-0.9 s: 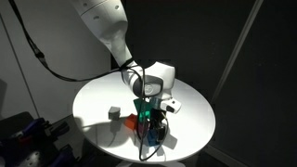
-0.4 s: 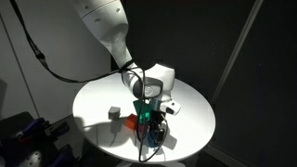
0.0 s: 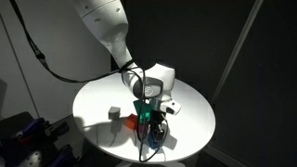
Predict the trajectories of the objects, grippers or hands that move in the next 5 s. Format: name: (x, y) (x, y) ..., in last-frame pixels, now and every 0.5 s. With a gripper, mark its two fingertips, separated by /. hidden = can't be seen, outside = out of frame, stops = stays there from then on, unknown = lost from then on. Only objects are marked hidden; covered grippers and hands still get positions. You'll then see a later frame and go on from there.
blue cube: (155, 141) (155, 139) (153, 133) (150, 127) (146, 123) (140, 119) (137, 116) (137, 114) (140, 116) stops
gripper: (155, 143)/(152, 135) (156, 141)/(152, 133) (155, 135)/(151, 127) (151, 129)/(146, 122) (147, 124)/(141, 118) (142, 121)/(135, 115) (139, 117)/(132, 113) (140, 115)/(133, 111) (143, 117)/(136, 113) (143, 118)/(136, 115) (144, 120)/(135, 115)

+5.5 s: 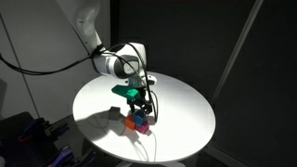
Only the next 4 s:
gripper: (146, 119)/(134, 113) (145, 116)/(133, 110) (140, 112)/(127, 106) (130, 110)/(117, 104) (119, 109)/(104, 102) (110, 104)/(97, 97) (103, 95)/(93, 88) (99, 90)/(90, 83) (96, 88)/(87, 81)

